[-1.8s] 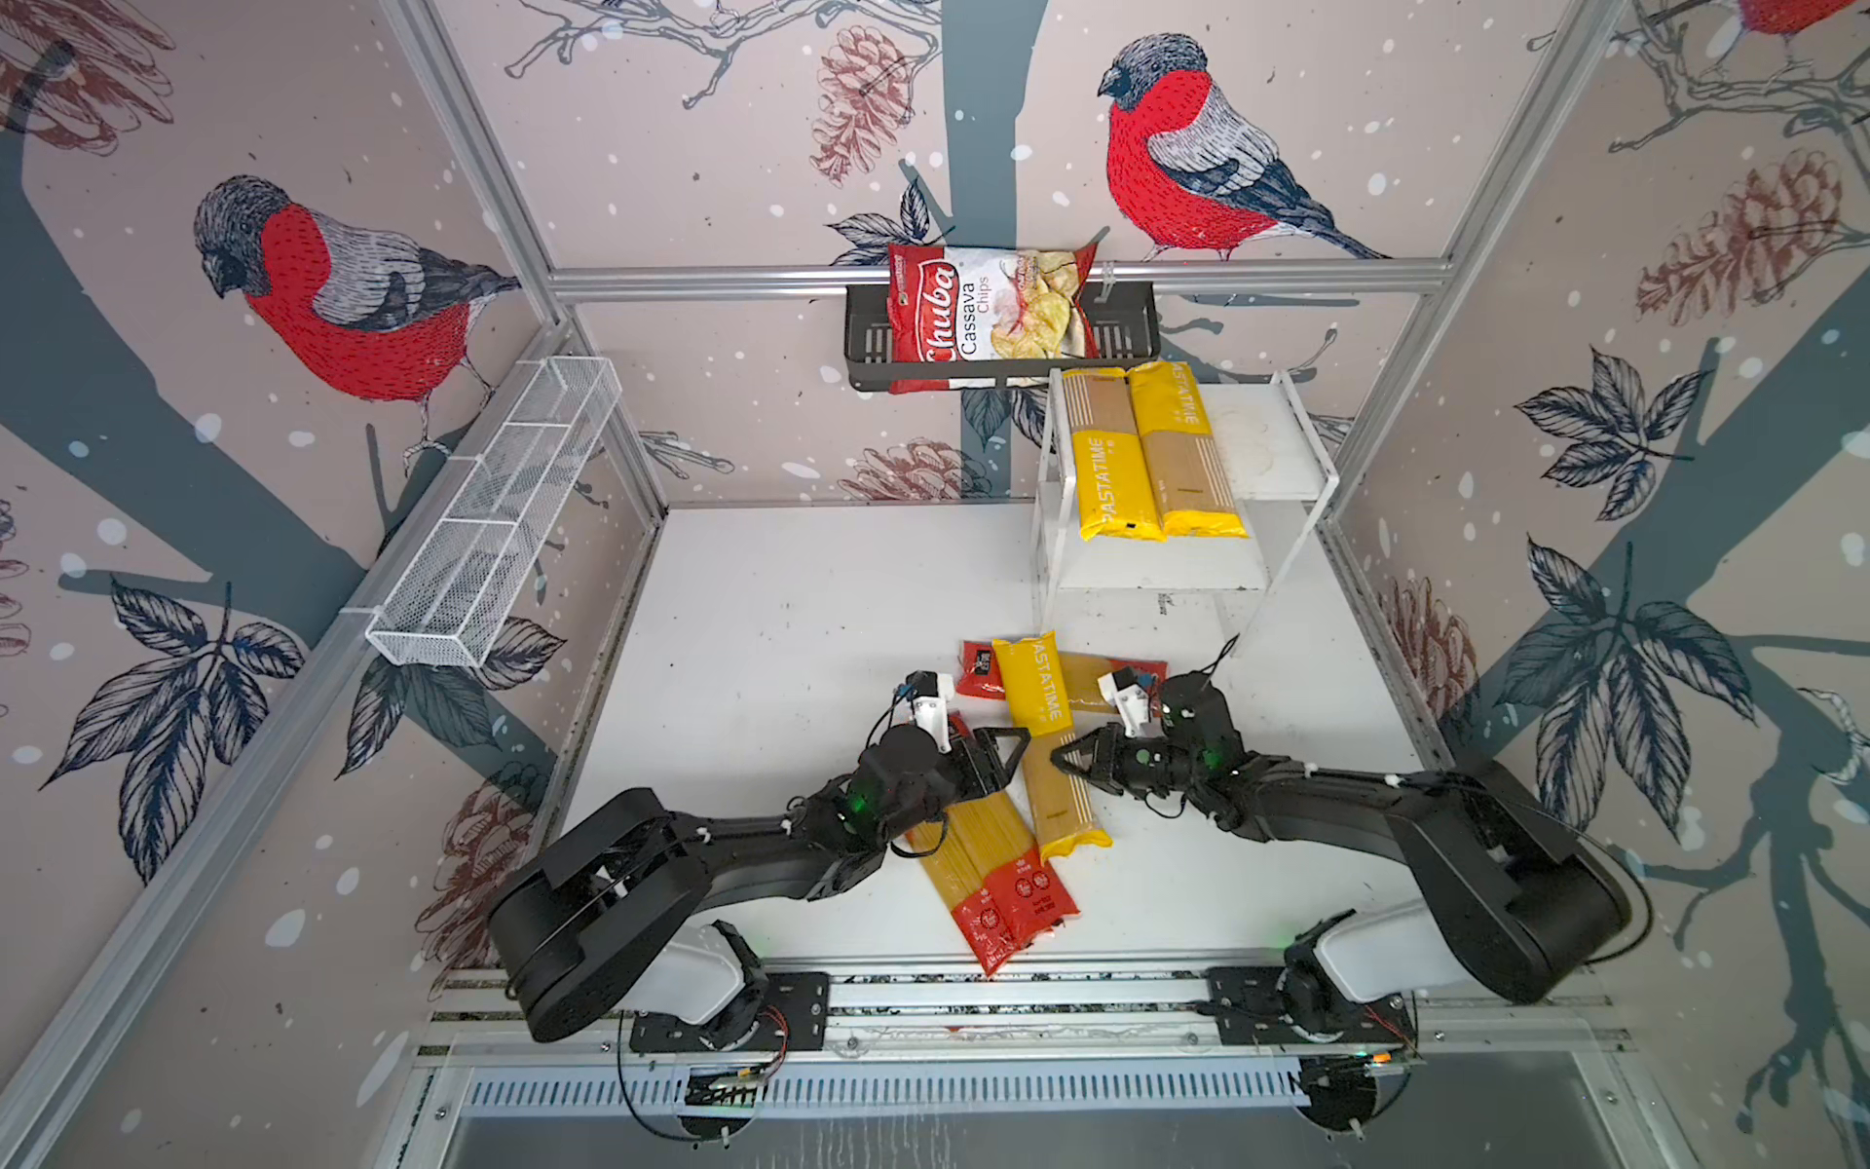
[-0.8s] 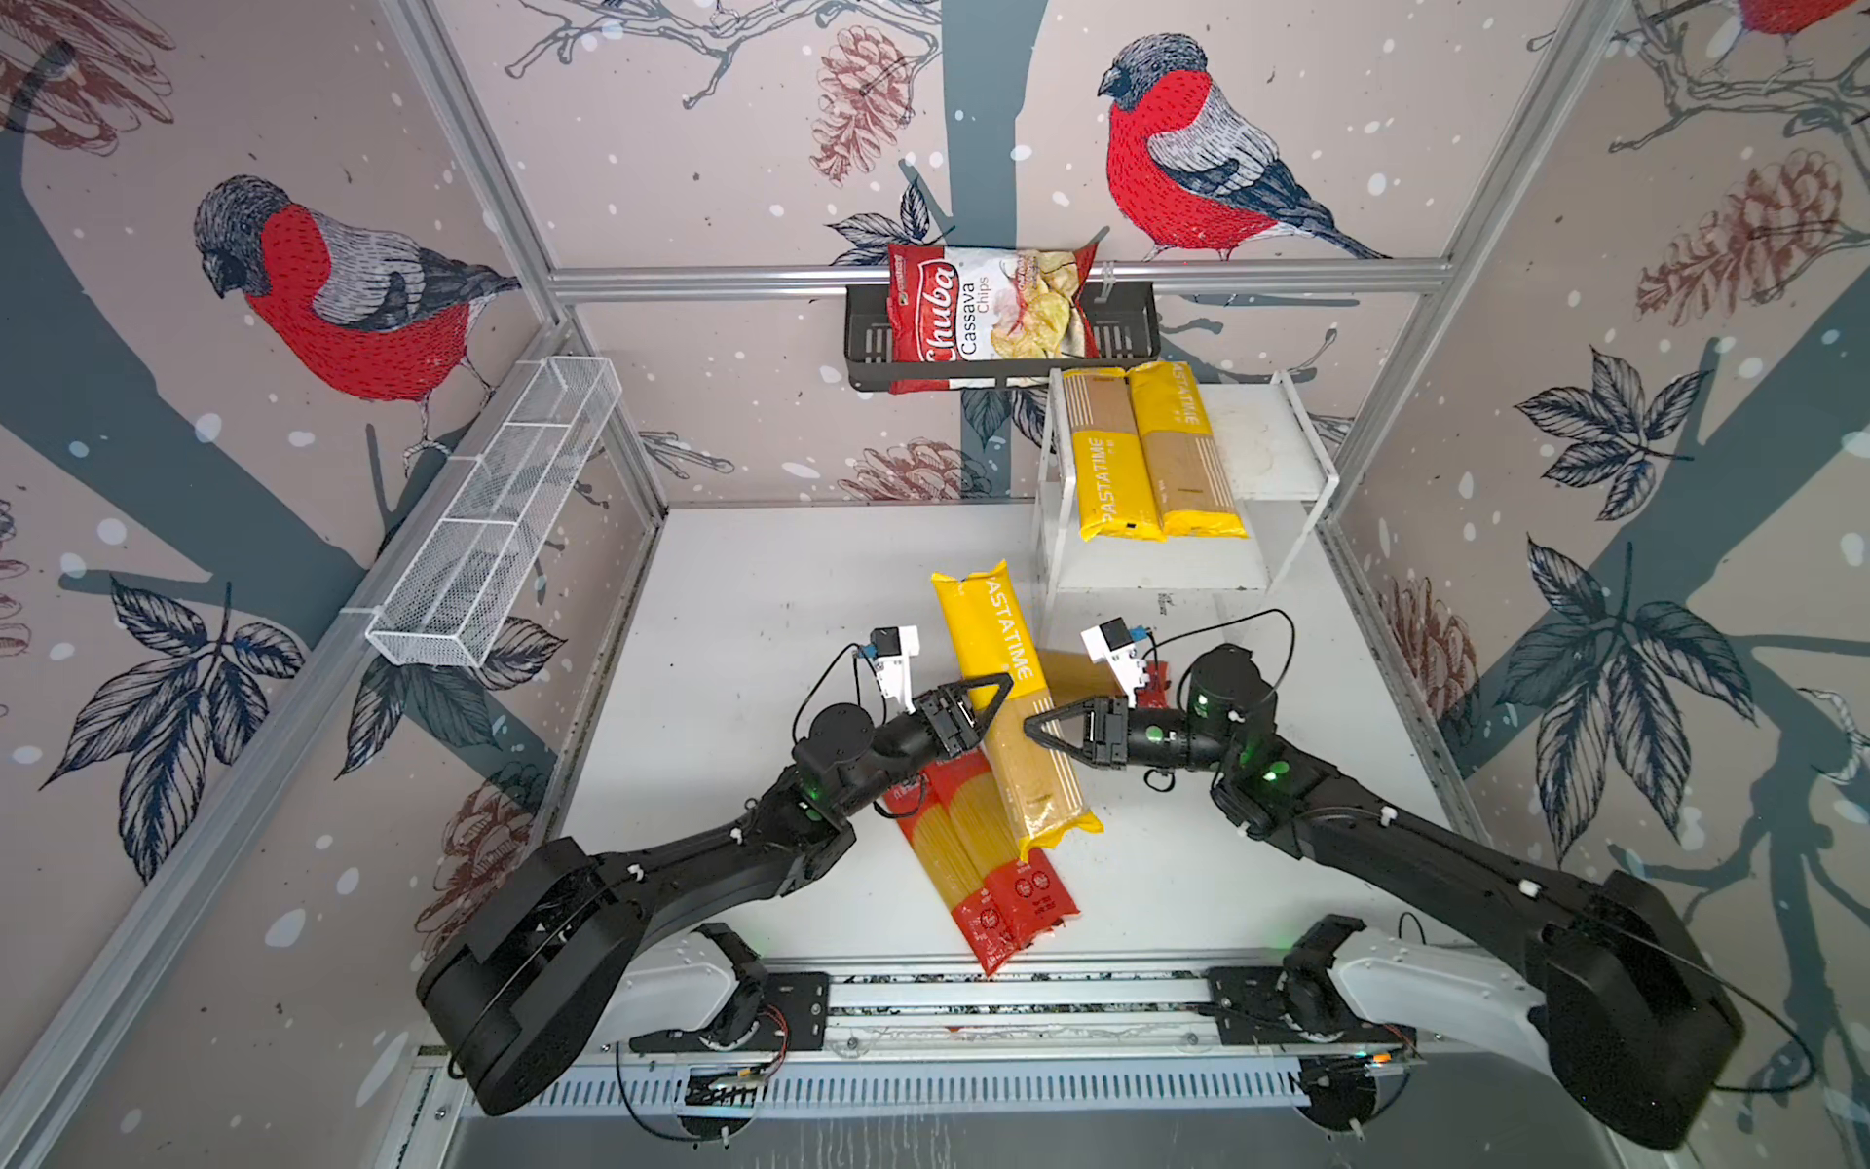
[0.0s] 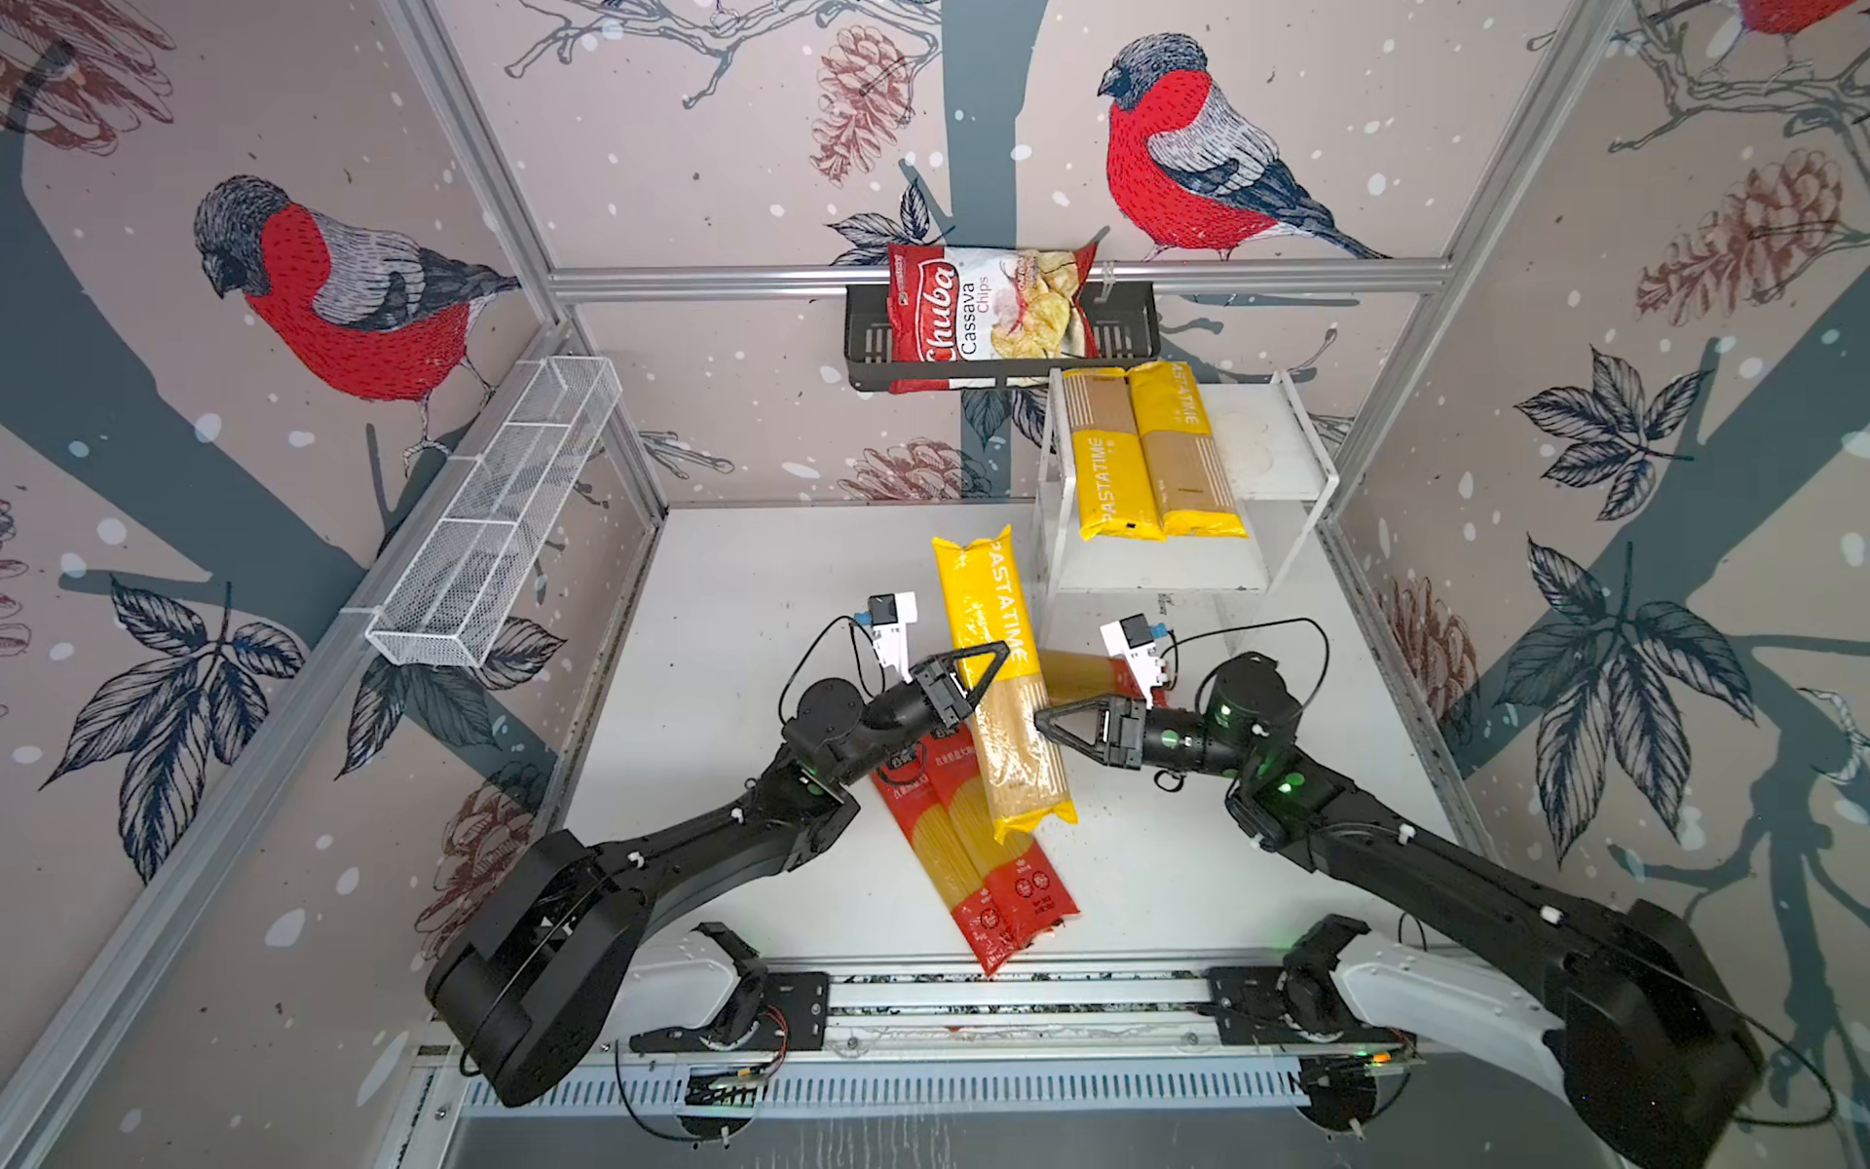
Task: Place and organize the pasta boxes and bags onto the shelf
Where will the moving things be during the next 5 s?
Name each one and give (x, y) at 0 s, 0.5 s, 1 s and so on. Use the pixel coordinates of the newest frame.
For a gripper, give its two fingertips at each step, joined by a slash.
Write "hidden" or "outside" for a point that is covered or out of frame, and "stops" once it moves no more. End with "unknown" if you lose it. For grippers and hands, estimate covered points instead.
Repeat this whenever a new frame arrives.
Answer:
yellow spaghetti bag: (1002, 681) (976, 599) (999, 576) (1008, 574) (1017, 572) (1026, 570) (1117, 485) (1251, 409) (1263, 446) stops
robot's left gripper: (999, 646)/(1004, 645) (977, 565)/(981, 564) (997, 543)/(1001, 542) (1002, 543)/(1005, 542) (1021, 546)/(1024, 545) (1020, 540)/(1026, 539) (1045, 554)/(1051, 556) (1053, 601)/(1067, 598) (1069, 629)/(1084, 626) stops
robot's right gripper: (1037, 719)/(1040, 719) (1067, 713)/(1063, 711) (1066, 690)/(1063, 695) (1081, 651)/(1074, 653) (1078, 643)/(1074, 645) (1086, 630)/(1084, 630) (1159, 544)/(1156, 546) (1294, 466)/(1294, 474) (1288, 482)/(1287, 493) (1292, 472)/(1285, 509) (1296, 514)/(1295, 536)

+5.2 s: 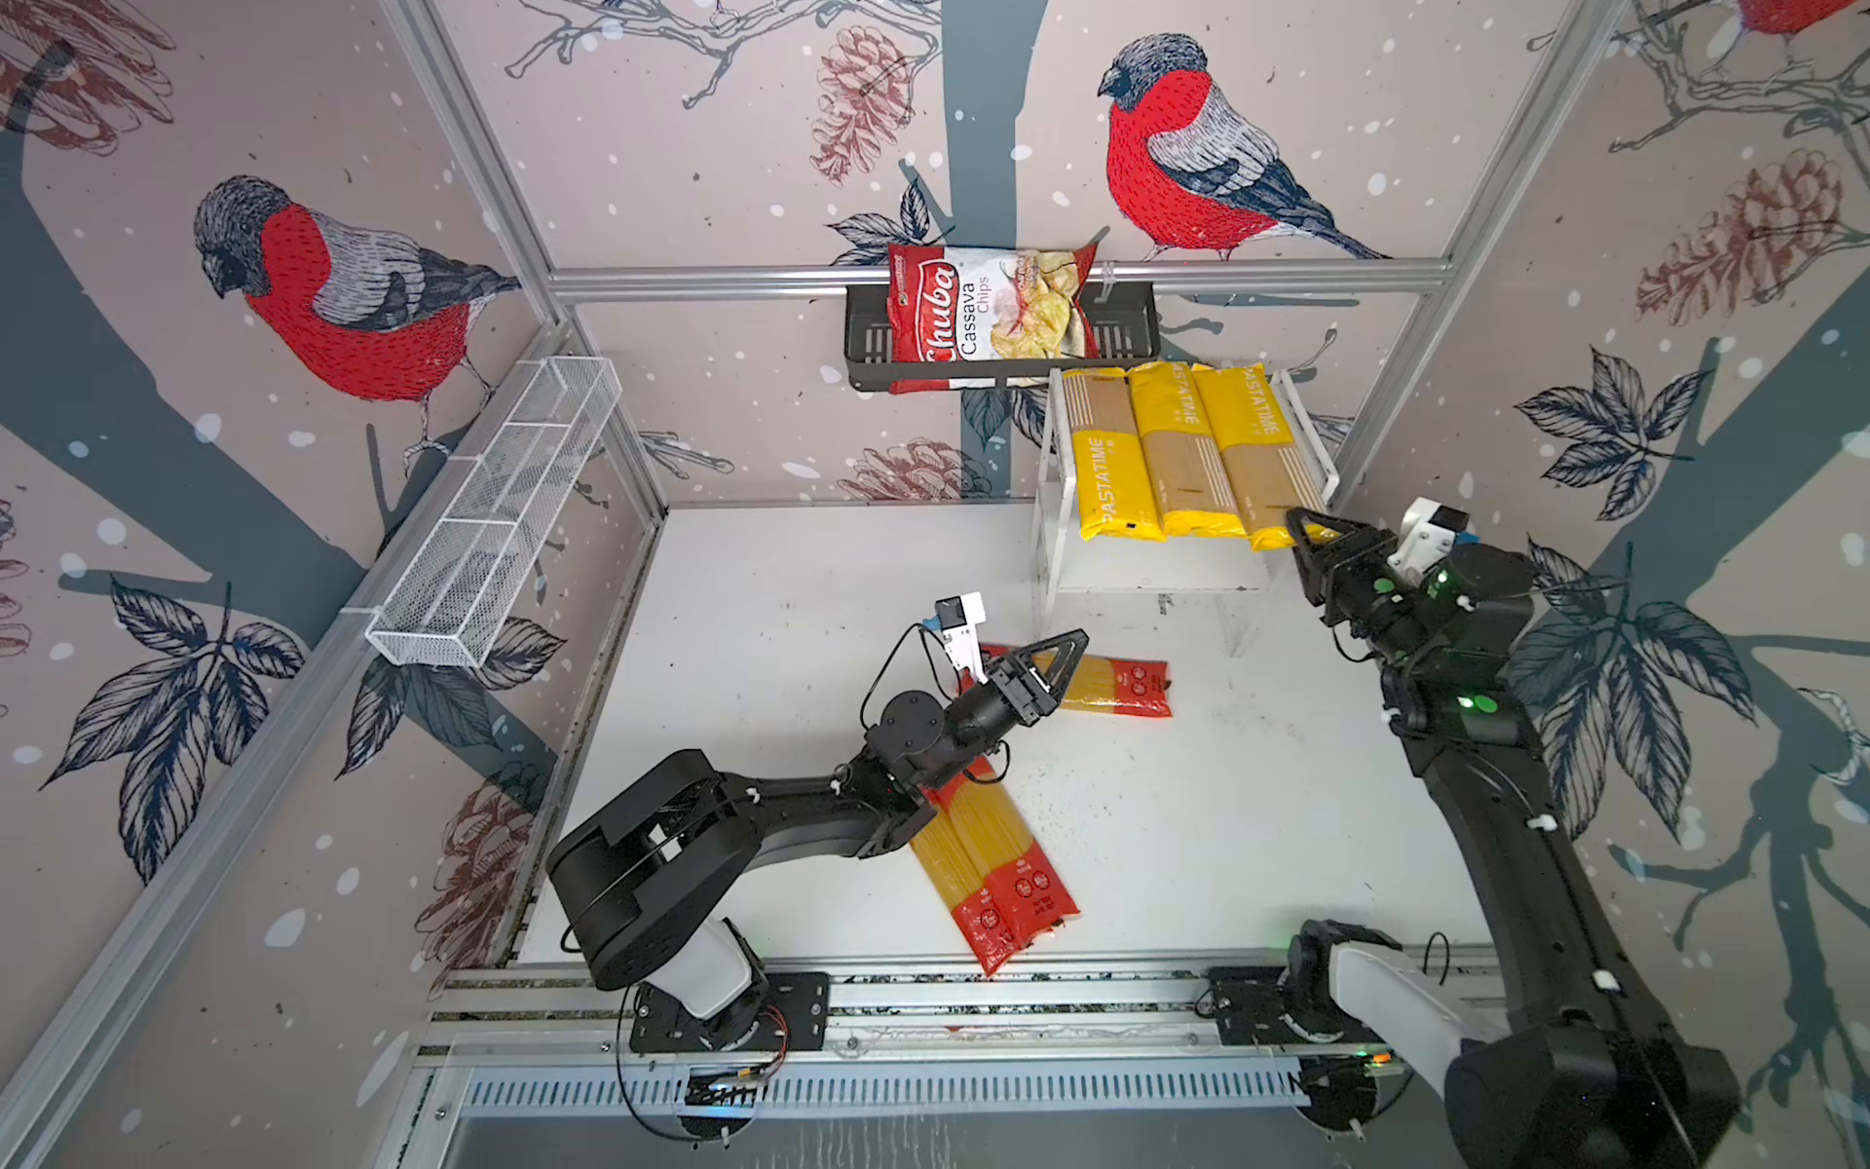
red spaghetti bag: (988, 821) (988, 821) (988, 821) (988, 821) (988, 821) (986, 821) (973, 821) (958, 817) (991, 778) (1029, 763) (1031, 763)
robot's left gripper: (1069, 640)/(1085, 636) (1067, 638)/(1083, 635) (1046, 648)/(1069, 646) (1022, 689)/(1064, 693) (954, 751)/(1000, 749) (922, 788)/(961, 782) (915, 800)/(952, 789) (902, 797)/(937, 784) (908, 762)/(943, 751) (928, 764)/(962, 752) (979, 756)/(1011, 750)
robot's right gripper: (1294, 510)/(1293, 526) (1287, 492)/(1286, 509) (1287, 522)/(1284, 562) (1172, 616)/(1184, 651) (1081, 741)/(1104, 763) (1032, 790)/(1053, 799) (989, 810)/(1003, 815) (967, 809)/(970, 811) (988, 766)/(989, 767) (1032, 744)/(1038, 747) (1052, 748)/(1075, 762)

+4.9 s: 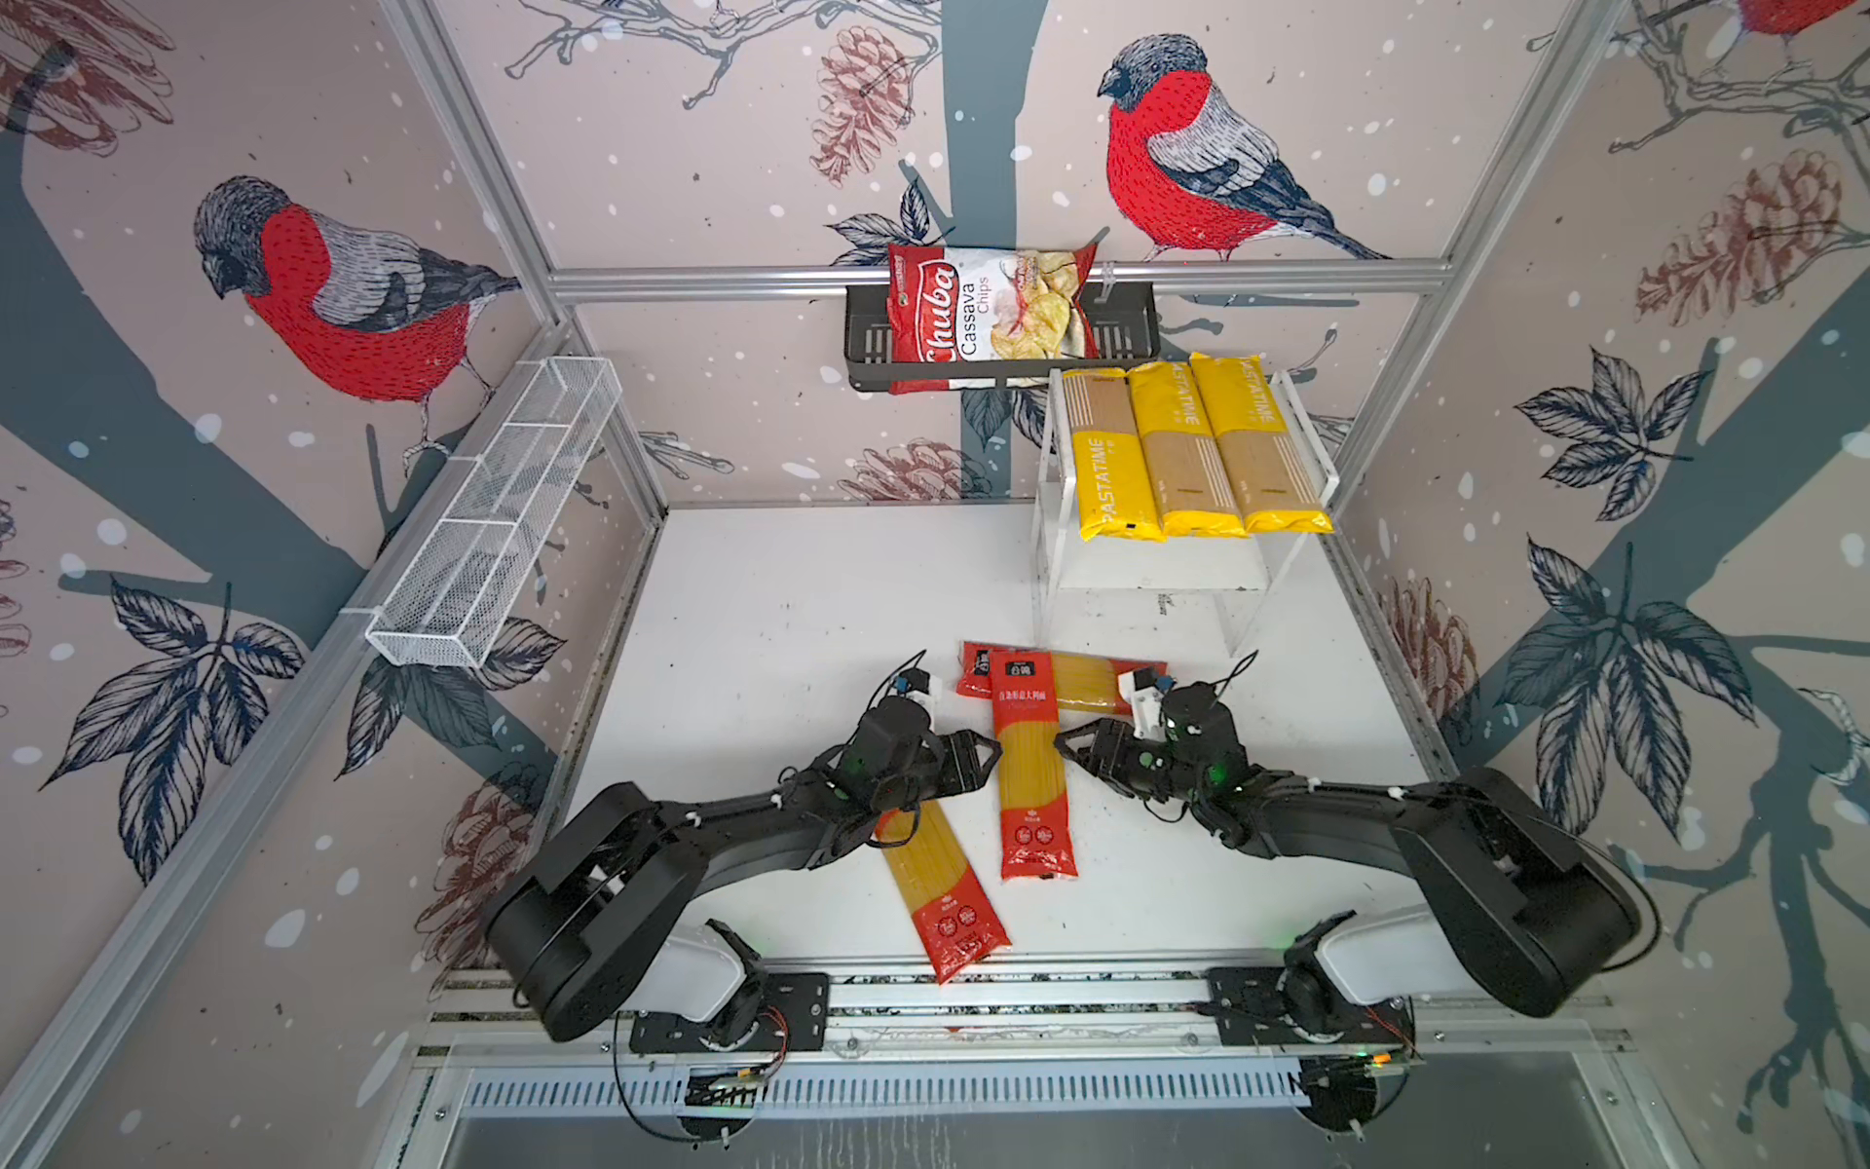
red spaghetti bag: (1031, 763) (1031, 763) (1031, 765) (1037, 757) (1037, 744) (1028, 727) (1028, 720) (1023, 696) (1028, 650) (1055, 654) (1089, 662)
robot's left gripper: (966, 757)/(1000, 750) (994, 771)/(1018, 766) (1008, 773)/(1023, 770) (981, 745)/(1010, 740) (981, 720)/(1015, 718) (1014, 701)/(1029, 704) (1024, 690)/(1030, 692) (1018, 666)/(1023, 666) (1016, 617)/(1020, 617) (1041, 621)/(1044, 618) (1074, 633)/(1077, 629)
robot's right gripper: (1056, 740)/(1076, 754) (1040, 761)/(1058, 772) (1030, 766)/(1035, 769) (1036, 775)/(1040, 777) (1035, 736)/(1038, 736) (1027, 737)/(1028, 735) (1031, 731)/(1033, 729) (1045, 751)/(1054, 745) (1067, 746)/(1076, 745) (1088, 723)/(1091, 724) (1125, 722)/(1127, 725)

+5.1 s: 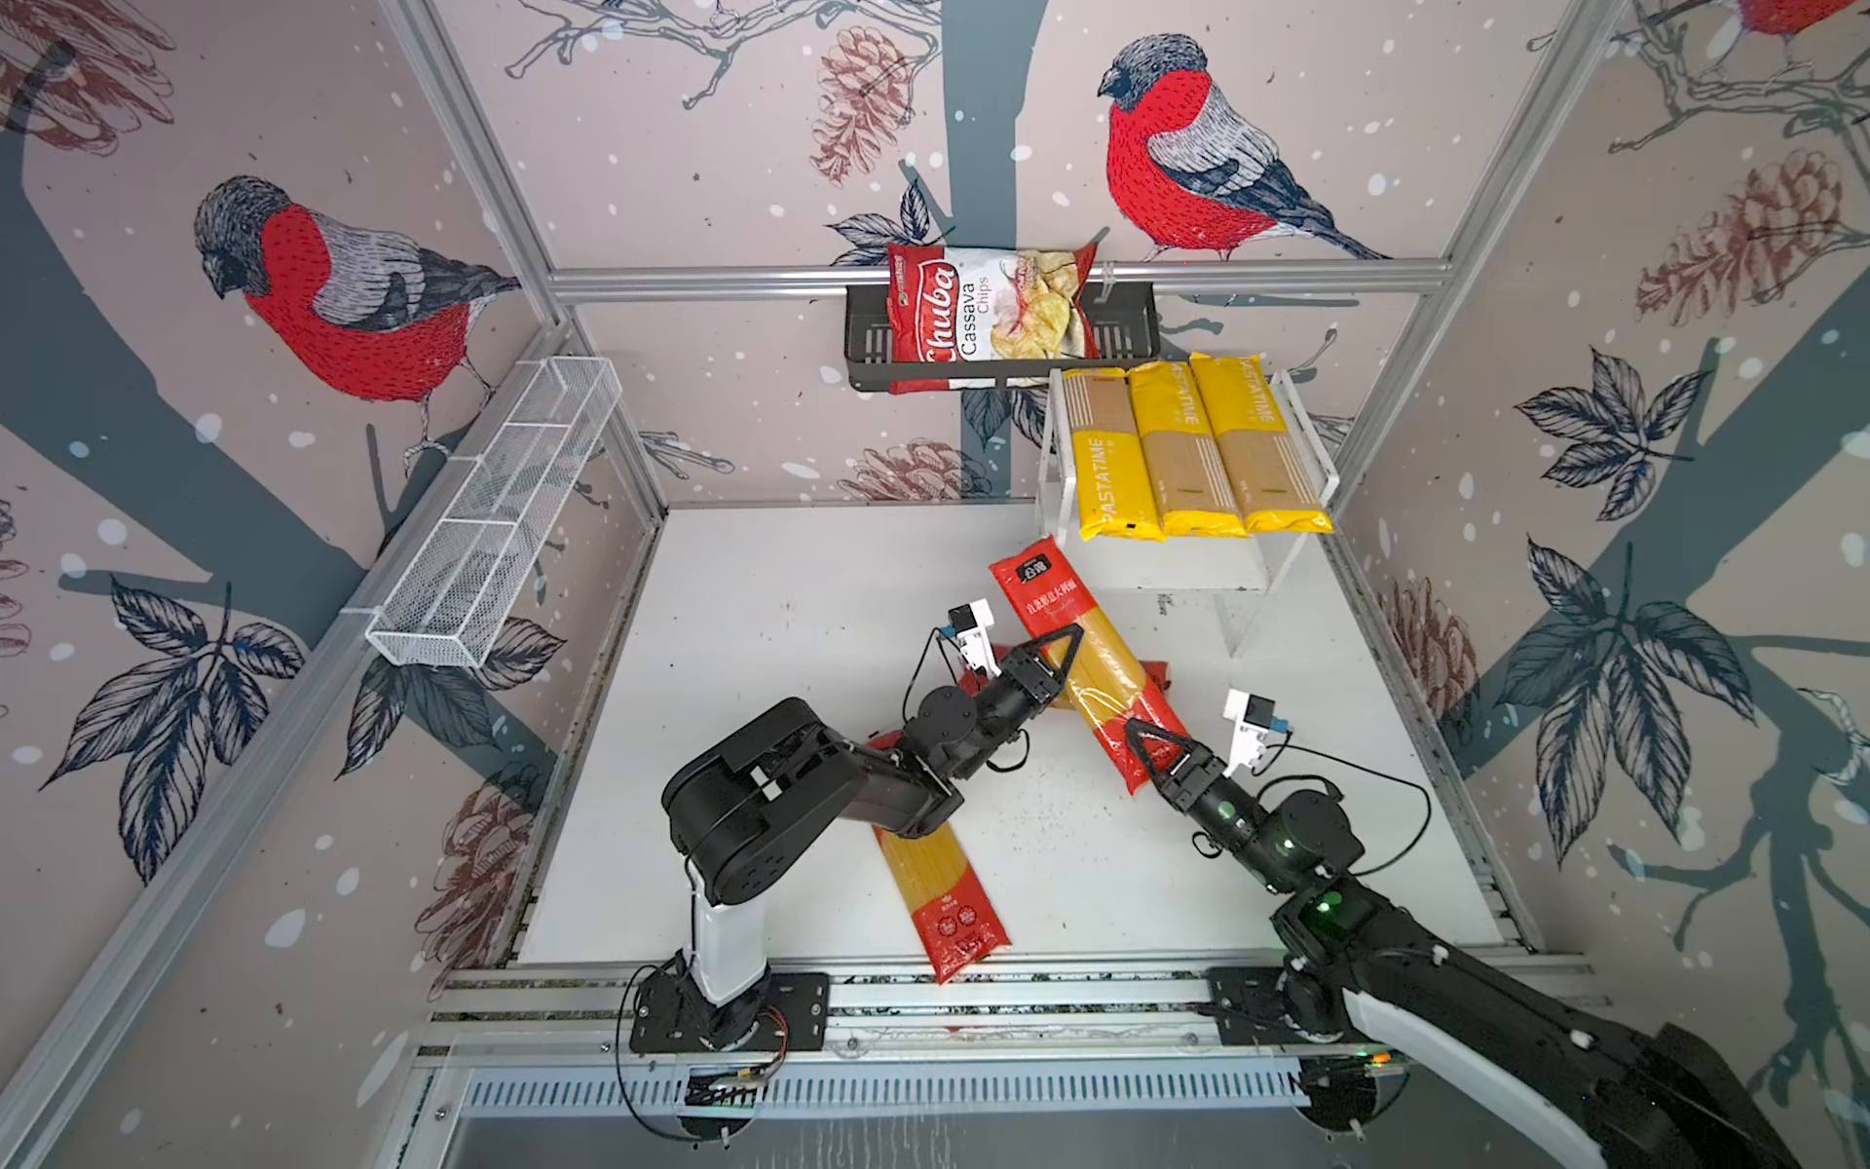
red spaghetti bag: (1096, 663) (1125, 657) (1145, 650) (1153, 637) (1148, 608) (1143, 580) (1113, 559) (1096, 547) (1096, 542) stops
robot's left gripper: (1080, 635)/(1082, 630) (1118, 626)/(1122, 622) (1152, 618)/(1157, 614) (1144, 625)/(1152, 618) (1105, 654)/(1118, 642) (1028, 680)/(1047, 673) (978, 700)/(1002, 691) (978, 711)/(1003, 703) stops
robot's right gripper: (1131, 722)/(1133, 725) (1161, 712)/(1164, 716) (1180, 706)/(1183, 711) (1177, 704)/(1179, 711) (1174, 666)/(1175, 674) (1149, 612)/(1149, 621) (1100, 581)/(1100, 603) (1117, 603)/(1122, 630) (1118, 609)/(1118, 615) (1109, 595)/(1109, 601) (1104, 593)/(1104, 598)

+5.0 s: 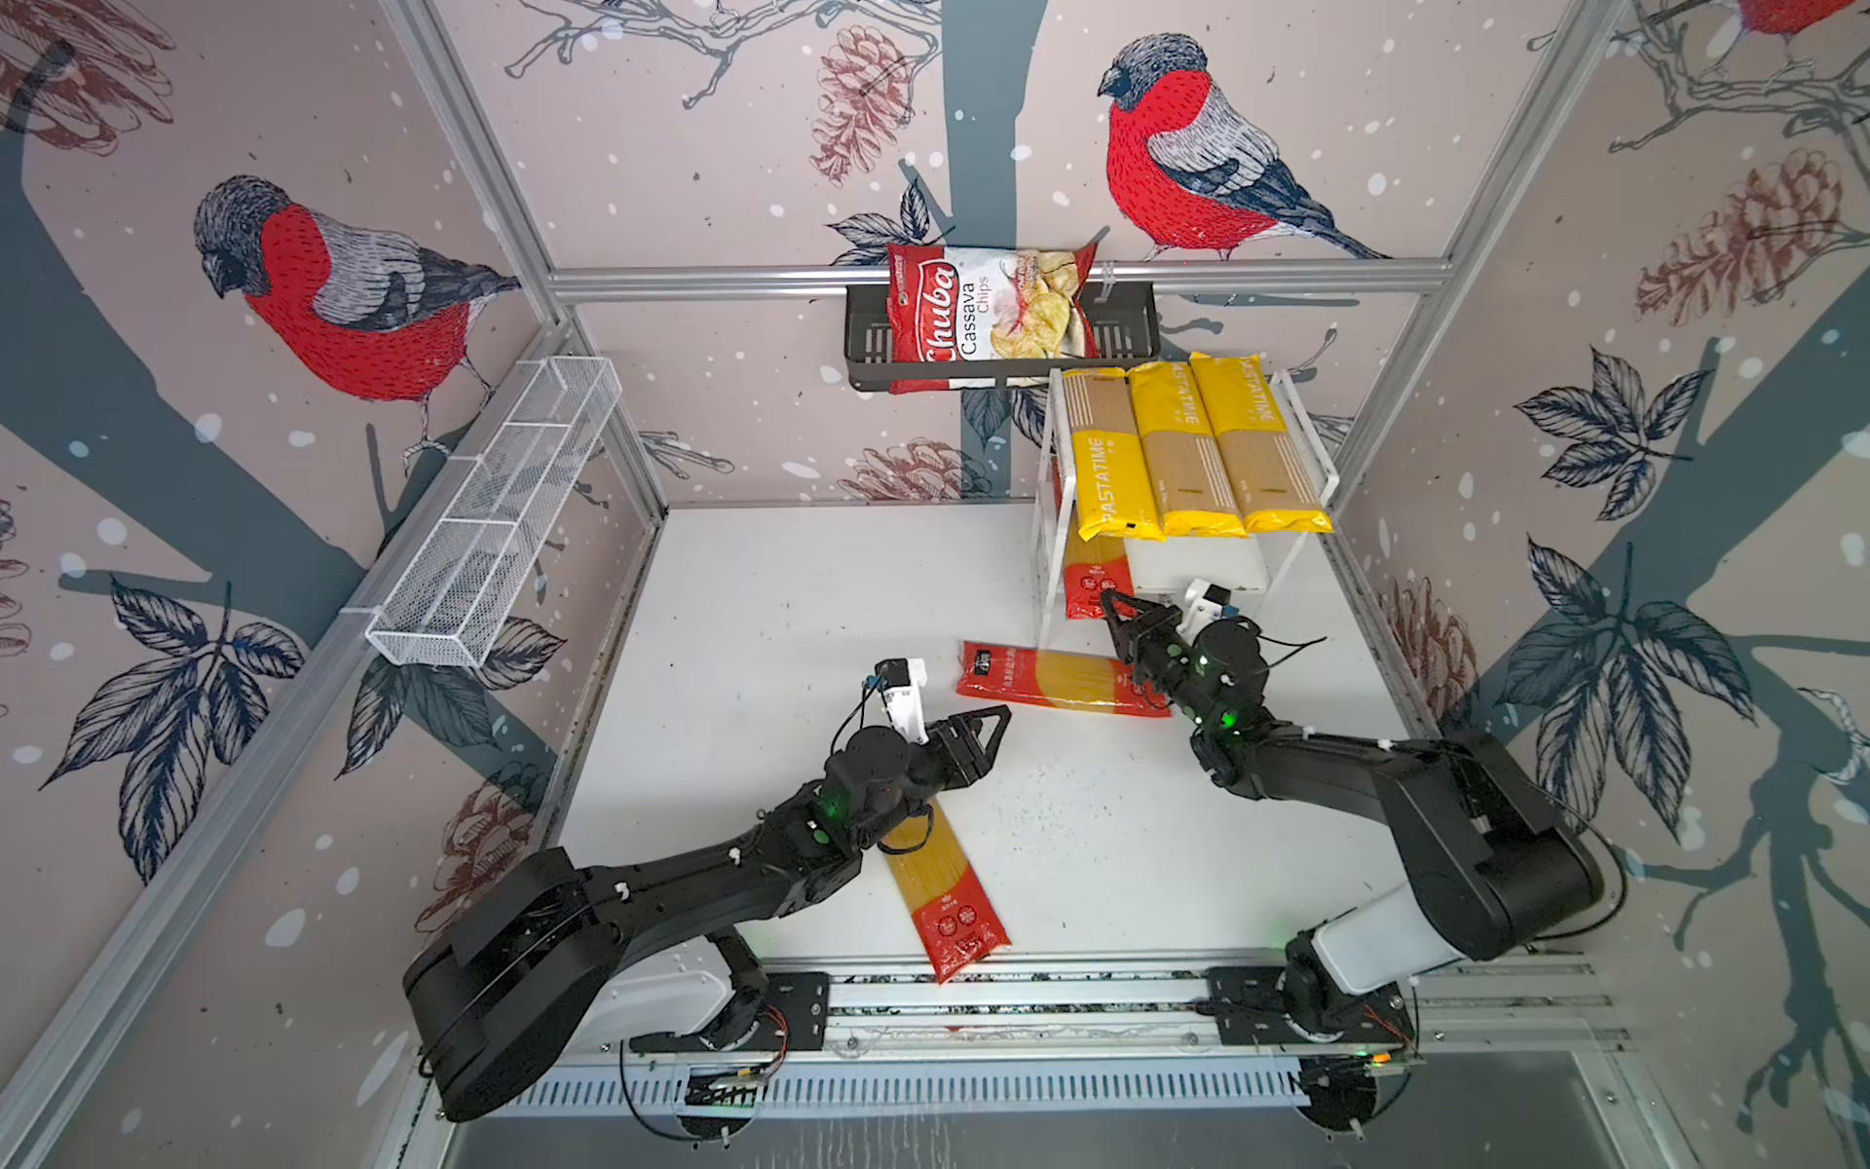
red spaghetti bag: (1063, 681) (1063, 681) (1063, 681) (1063, 681) (1063, 681) (1063, 681) (1063, 683) (1054, 703) (1037, 730) stops
robot's left gripper: (981, 718)/(1007, 711) (981, 718)/(1007, 711) (1001, 731)/(1035, 732) (997, 742)/(1032, 744) (983, 741)/(1018, 741) (978, 743)/(1013, 741) (981, 749)/(1016, 747) (962, 746)/(996, 742) (944, 740)/(978, 732) (968, 755)/(1001, 748) (964, 750)/(997, 742)
robot's right gripper: (1104, 593)/(1104, 598) (1105, 586)/(1105, 609) (1141, 651)/(1150, 668) (1164, 697)/(1184, 715) (1154, 725)/(1159, 730) (1154, 719)/(1173, 735) (1150, 699)/(1161, 709) (1129, 749)/(1131, 751) (1080, 772)/(1095, 779) (1077, 763)/(1093, 766) (1051, 807)/(1067, 808)

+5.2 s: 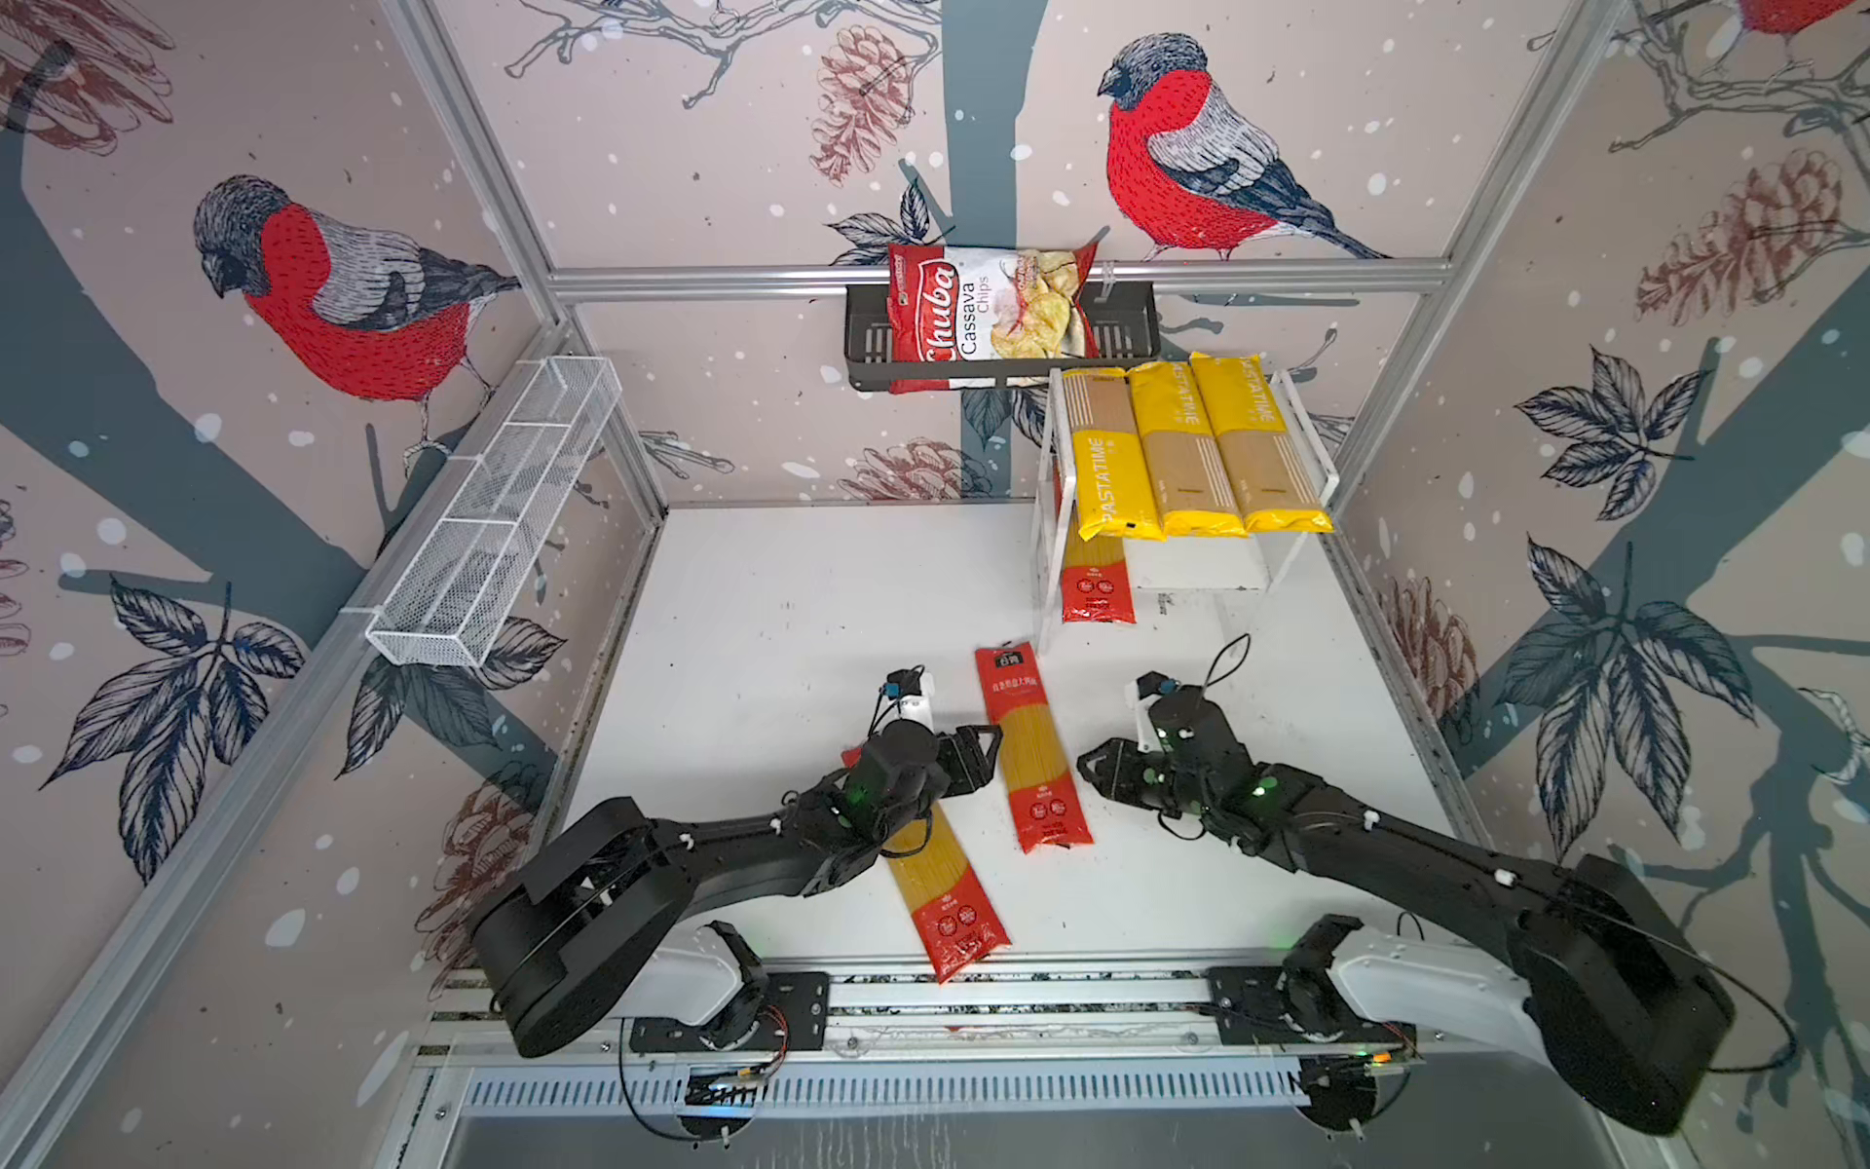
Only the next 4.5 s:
red spaghetti bag: (1031, 745) (1031, 745) (1020, 745) (1017, 748) (1026, 739) (1020, 698) (1023, 704) (1034, 707) (1054, 719) (1087, 726)
robot's left gripper: (965, 740)/(1000, 732) (985, 762)/(1021, 754) (993, 772)/(1017, 765) (992, 778)/(1007, 773) (983, 733)/(1005, 726) (955, 706)/(984, 696) (991, 688)/(1008, 684) (1014, 680)/(1022, 677) (1040, 686)/(1045, 684) (1083, 697)/(1087, 695)
robot's right gripper: (1078, 764)/(1093, 768) (1063, 756)/(1085, 764) (1027, 751)/(1044, 757) (1023, 758)/(1029, 759) (1029, 742)/(1032, 742) (1028, 709)/(1030, 708) (1034, 715)/(1035, 715) (1048, 720)/(1049, 720) (1065, 726)/(1069, 728) (1089, 705)/(1101, 714)

